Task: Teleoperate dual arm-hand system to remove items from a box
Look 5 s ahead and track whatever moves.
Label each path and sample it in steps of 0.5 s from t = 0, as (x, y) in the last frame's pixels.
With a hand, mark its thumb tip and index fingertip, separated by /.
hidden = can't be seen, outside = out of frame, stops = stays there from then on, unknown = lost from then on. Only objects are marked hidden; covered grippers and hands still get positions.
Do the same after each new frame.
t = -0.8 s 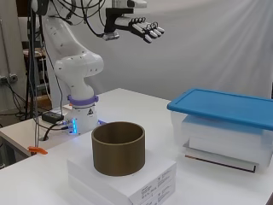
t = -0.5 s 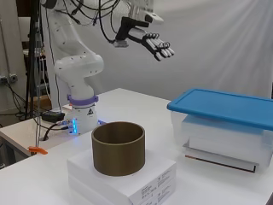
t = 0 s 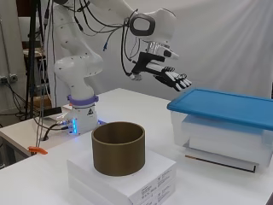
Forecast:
blue plastic lid: (230, 108) (232, 104) (227, 99) (202, 86) (177, 74) (152, 76) (147, 116) stops
red snack packet: hidden hidden (211, 114) (211, 114) (211, 114) (211, 114) (211, 114) (211, 114) (211, 114) (205, 113) (199, 112)
five-fingered robot hand: (175, 84)/(191, 84) (176, 88)/(195, 87) (176, 87)/(197, 85) (175, 65)/(193, 60) (173, 42)/(188, 35) (149, 41)/(167, 36) (169, 30)/(188, 29) (202, 62)/(223, 68) (209, 90)/(229, 102) (206, 102)/(217, 105) (207, 89)/(223, 100)

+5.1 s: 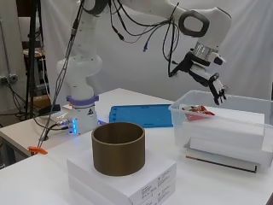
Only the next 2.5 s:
red snack packet: (198, 112) (187, 110) (188, 82) (169, 66) (125, 101) (119, 141)
five-fingered robot hand: (207, 85)/(226, 99) (187, 107)/(196, 108) (186, 78)/(196, 78) (167, 61)/(177, 60) (128, 98)/(132, 97) (157, 97)/(150, 115)

